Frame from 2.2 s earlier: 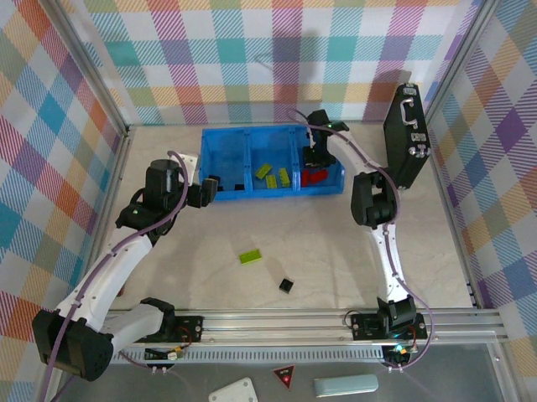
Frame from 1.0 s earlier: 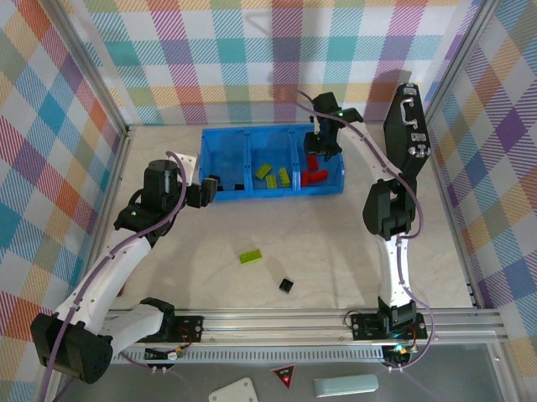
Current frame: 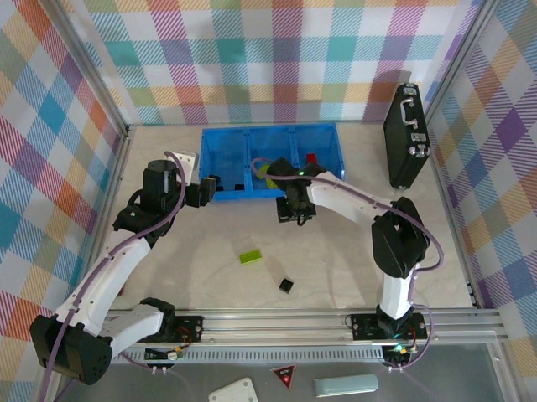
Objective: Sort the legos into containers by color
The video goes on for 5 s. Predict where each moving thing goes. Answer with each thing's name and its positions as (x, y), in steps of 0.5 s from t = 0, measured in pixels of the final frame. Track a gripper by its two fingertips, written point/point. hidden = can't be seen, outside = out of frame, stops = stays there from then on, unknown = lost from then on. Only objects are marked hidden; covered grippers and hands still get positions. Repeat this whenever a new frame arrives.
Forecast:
lime green lego brick: (250, 256) (250, 256) (250, 256) (250, 256) (250, 256) (253, 255) (252, 255) (251, 255) (252, 253) (257, 240) (266, 201)
robot's right gripper: (286, 218)/(299, 217) (259, 238)/(273, 236) (244, 248)/(261, 245) (238, 254)/(259, 249) (237, 256)/(259, 251) (239, 258)/(260, 253) (242, 258)/(256, 254) (246, 257)/(253, 255) (248, 256)/(253, 255) (253, 240)/(258, 238) (264, 200)/(269, 200)

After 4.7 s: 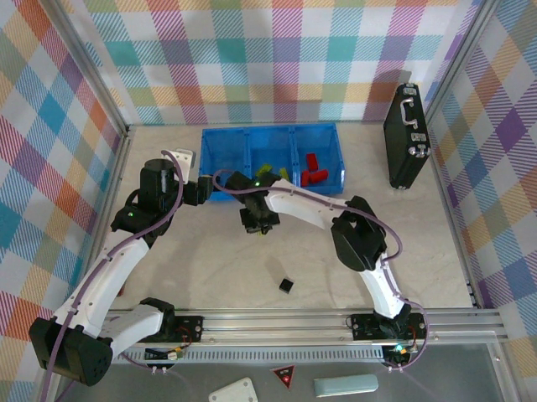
lime green lego brick: (262, 228) (269, 184) (269, 165) (263, 162) (258, 160) (257, 159) hidden (257, 159) stops
robot's left gripper: (180, 172)/(206, 177) (181, 172)/(207, 178) (181, 172)/(207, 178) (181, 173)/(207, 178) (182, 173)/(208, 178) (182, 173)/(208, 179) (185, 174)/(210, 180) (196, 181)/(220, 187) (229, 193)/(252, 201) (254, 228)/(275, 237) (270, 264)/(290, 274)
robot's right gripper: (257, 228)/(262, 227) (266, 177)/(271, 177) (267, 157)/(271, 157) (258, 154)/(263, 154) (254, 148)/(260, 148) (254, 152)/(261, 152) (256, 163)/(265, 162) (268, 189)/(277, 188) (295, 205)/(306, 204) (330, 219)/(341, 220) (351, 215)/(363, 218)

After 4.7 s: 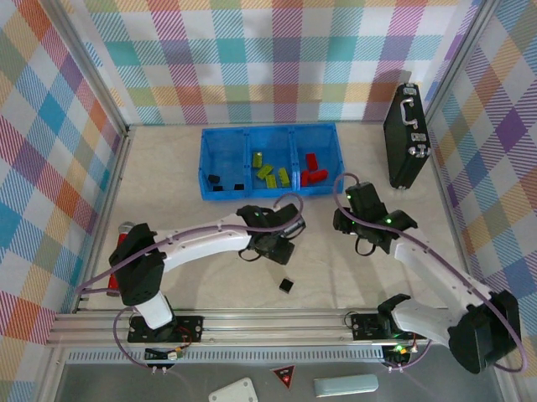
black lego brick: (286, 286) hidden hidden hidden hidden hidden hidden hidden hidden hidden (230, 179)
robot's left gripper: (262, 244)/(282, 254) (274, 272)/(294, 283) (277, 285)/(293, 293) (281, 286)/(291, 291) (280, 275)/(289, 280) (257, 246)/(267, 249) (235, 224)/(244, 225) (220, 193)/(229, 193) (226, 177)/(235, 178) stops
robot's right gripper: (339, 218)/(352, 219) (354, 215)/(366, 218) (357, 217)/(370, 220) (357, 218)/(369, 220) (355, 220)/(366, 222) (349, 219)/(359, 221) (345, 216)/(355, 218) stops

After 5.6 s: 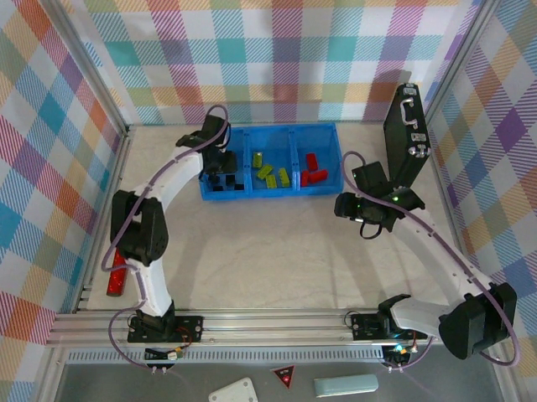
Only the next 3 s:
robot's left gripper: (218, 167)/(230, 166) (193, 185)/(215, 184) (166, 218)/(196, 213) (157, 218)/(186, 211) (167, 201)/(195, 197) (173, 199)/(201, 198) (174, 199)/(201, 197)
robot's right gripper: (341, 207)/(359, 210) (342, 205)/(373, 209) (358, 208)/(388, 210) (365, 206)/(395, 210) (359, 192)/(388, 194) (355, 194)/(383, 194) (355, 194)/(383, 194)

